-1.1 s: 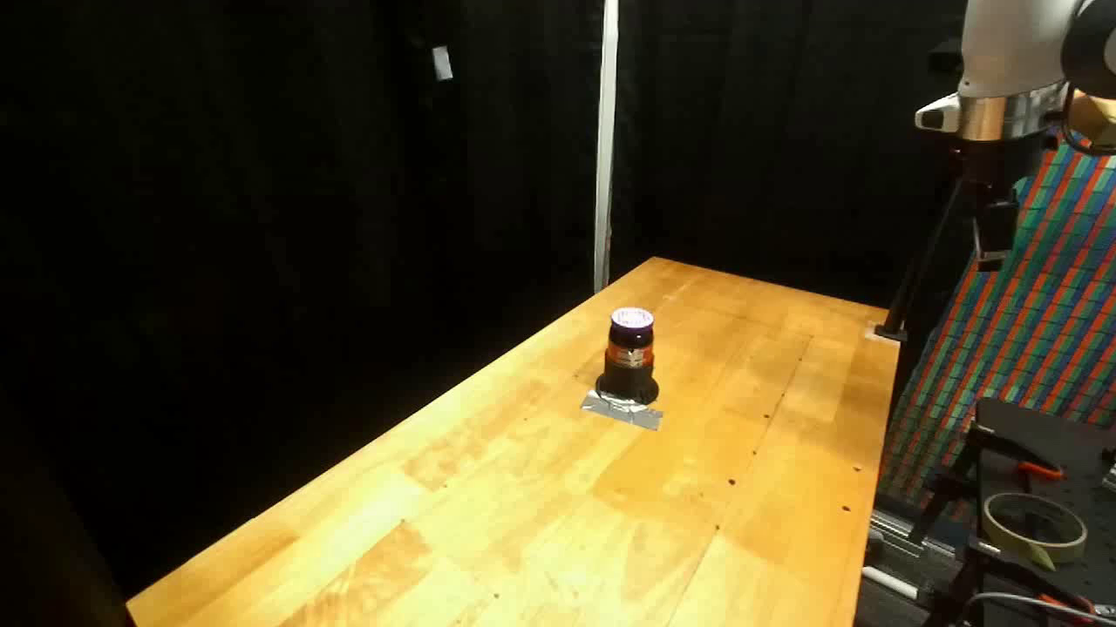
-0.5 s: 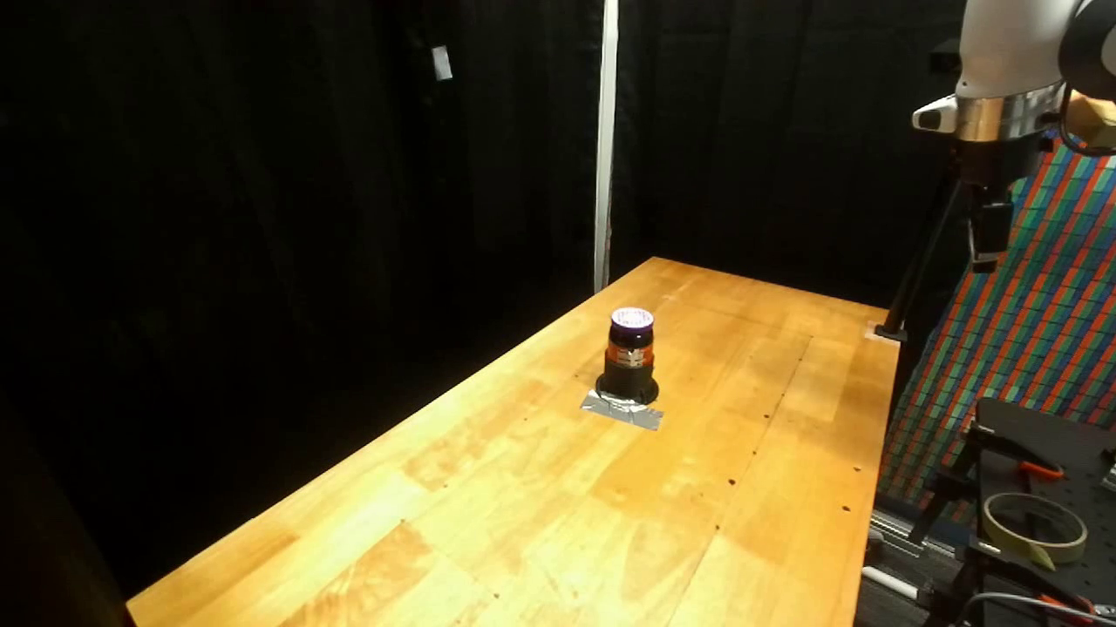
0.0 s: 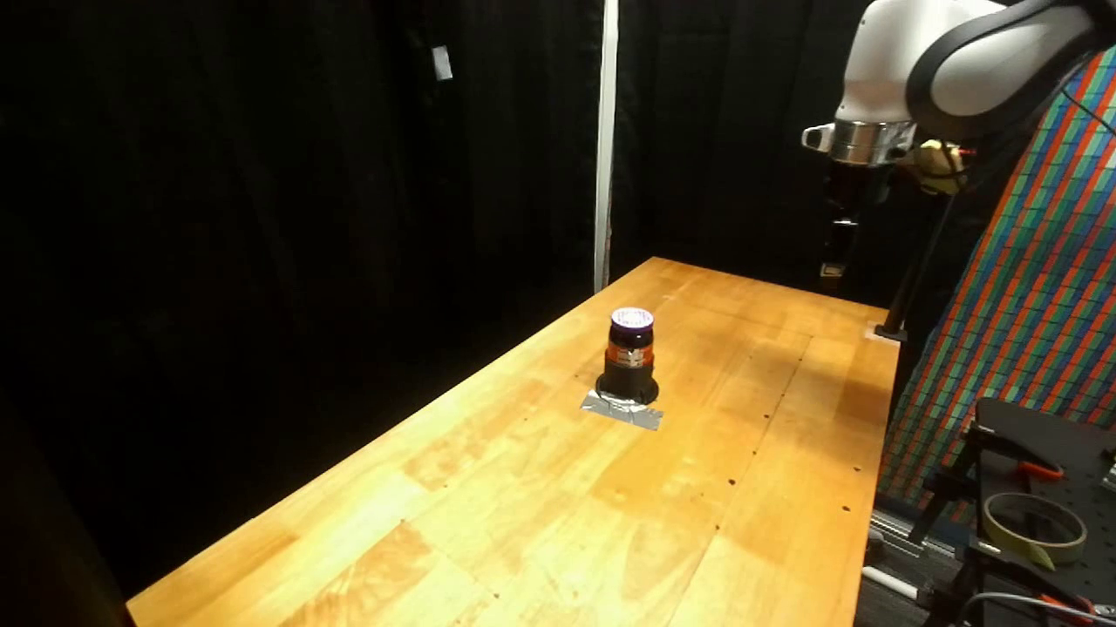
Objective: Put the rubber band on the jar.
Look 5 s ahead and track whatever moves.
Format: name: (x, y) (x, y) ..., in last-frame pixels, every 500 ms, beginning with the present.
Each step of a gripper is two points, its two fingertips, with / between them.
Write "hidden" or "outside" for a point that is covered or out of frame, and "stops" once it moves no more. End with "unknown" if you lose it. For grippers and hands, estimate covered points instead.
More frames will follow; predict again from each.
thin rubber band: (835, 266) (735, 278) (635, 289) (613, 298) (605, 322) (616, 326) (626, 326) (635, 328) (642, 329) (648, 330) (654, 327)
gripper: (837, 260)/(831, 285) (723, 277)/(711, 295) (644, 283)/(630, 300) (621, 291)/(605, 306) (614, 315)/(597, 332) (624, 322)/(610, 342) (630, 323)/(620, 347) (643, 320)/(637, 347) (671, 326)/(669, 356) (675, 328)/(672, 359) (697, 324)/(695, 334)

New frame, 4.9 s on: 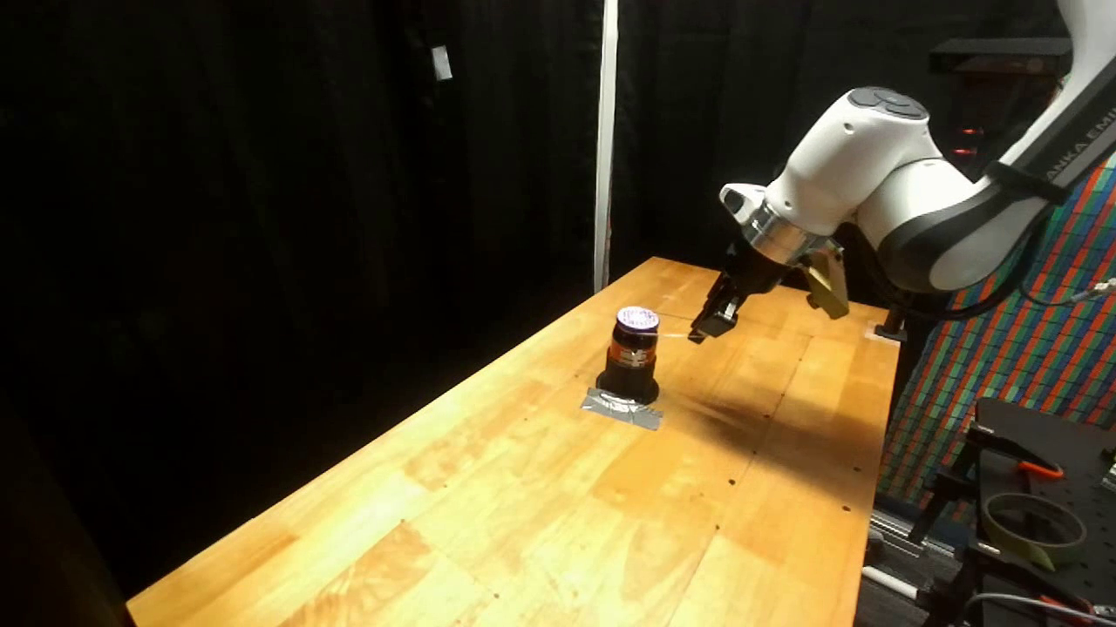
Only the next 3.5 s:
thin rubber band: (654, 331) (658, 305) (665, 313) (660, 325) (648, 327) (635, 329) stops
gripper: (695, 330)/(692, 342) (698, 269)/(695, 273) (707, 296)/(703, 300) (723, 336)/(719, 340) (699, 336)/(694, 341) (711, 343)/(706, 348) (727, 321)/(715, 341) (783, 273)/(767, 310)

